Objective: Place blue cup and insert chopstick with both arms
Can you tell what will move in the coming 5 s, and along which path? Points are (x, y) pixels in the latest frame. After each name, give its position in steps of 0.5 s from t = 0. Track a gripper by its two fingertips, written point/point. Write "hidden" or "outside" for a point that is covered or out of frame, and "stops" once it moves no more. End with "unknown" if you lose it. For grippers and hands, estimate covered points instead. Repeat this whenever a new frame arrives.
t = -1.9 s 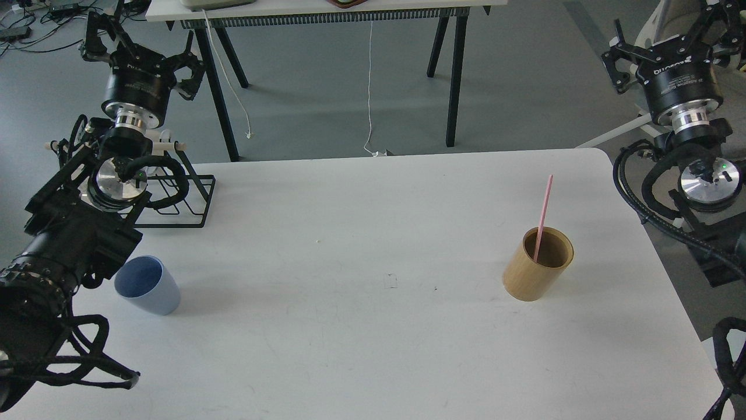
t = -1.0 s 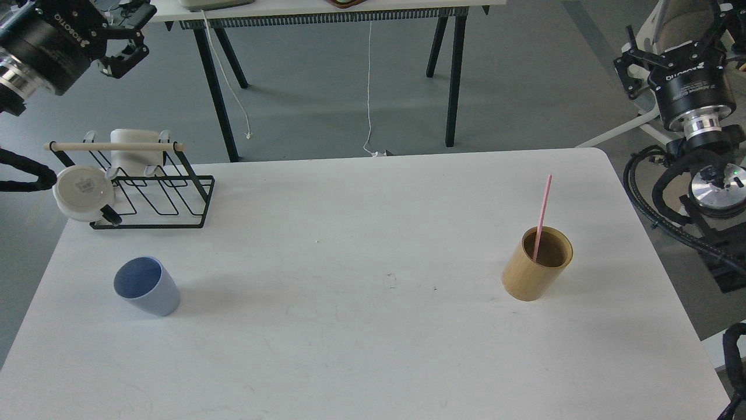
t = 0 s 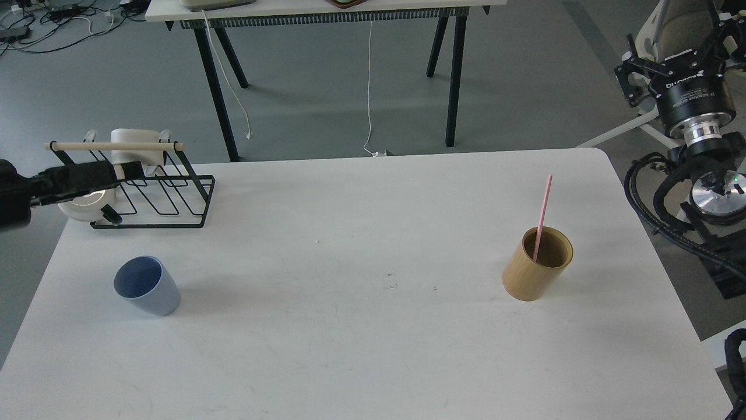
blue cup: (147, 286) (147, 286) (147, 286) (151, 281) (155, 277) (185, 239) (303, 230) (370, 246) (383, 266) stops
robot's left gripper: (134, 174)/(106, 183) (111, 245)/(76, 226) (128, 254)/(98, 239) (128, 263)/(118, 258) (123, 265)/(123, 265) (154, 219)/(154, 219) (310, 201)/(309, 201) (366, 220)/(366, 220) (378, 247)/(377, 243) (389, 250)/(372, 221) (384, 67)/(353, 82)
robot's right gripper: (710, 1)/(637, 32) (708, 4)/(636, 35) (708, 4)/(636, 34) (709, 4)/(637, 34) (710, 4)/(638, 35) outside/(663, 20) outside/(690, 6) outside outside outside outside

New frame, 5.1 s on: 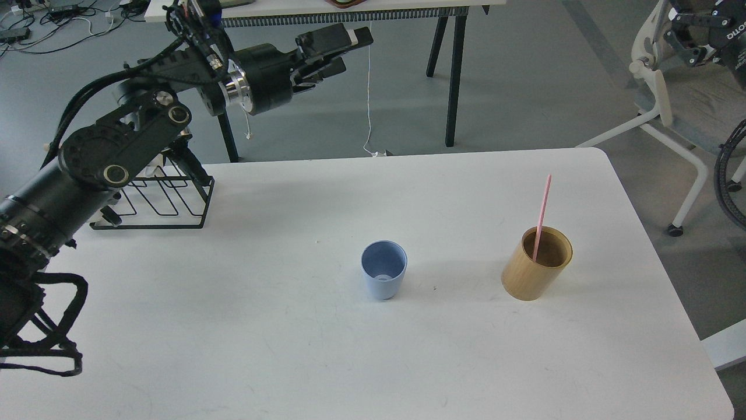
pink chopstick: (541, 231) (541, 231) (541, 231) (541, 231) (541, 231) (545, 227) (564, 197) (575, 114) (499, 141) (430, 184) (396, 219)
robot's left gripper: (349, 16)/(331, 53) outside outside outside/(183, 9) outside/(182, 9) outside/(179, 8) outside/(178, 9) outside/(176, 7) outside/(179, 7) outside/(178, 13) outside/(177, 14)
robot's right gripper: outside (601, 24)/(619, 48) (544, 147)/(571, 145) (536, 187)/(552, 186) (536, 204)/(545, 203) (542, 203)/(545, 202) (565, 177)/(568, 176) (580, 77)/(583, 77) (436, 102)/(438, 101) (401, 161)/(403, 160) (395, 182)/(401, 180)

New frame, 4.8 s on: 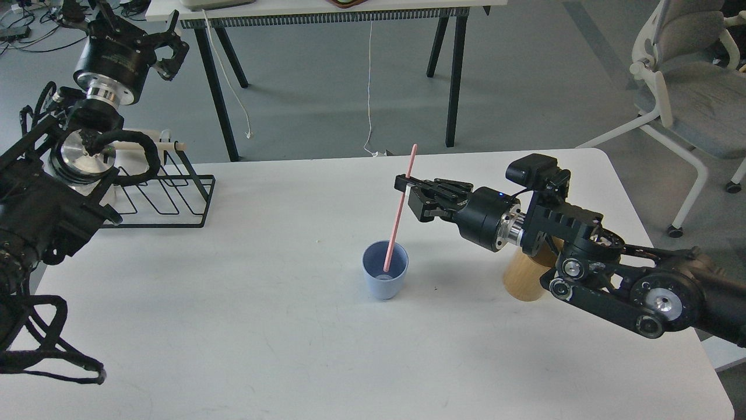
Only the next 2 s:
pink chopstick: (400, 209) (388, 238) stops
robot's right gripper: (397, 178)/(401, 176) (389, 192)/(403, 187) (450, 44)/(479, 59) outside/(577, 12) outside/(592, 13)

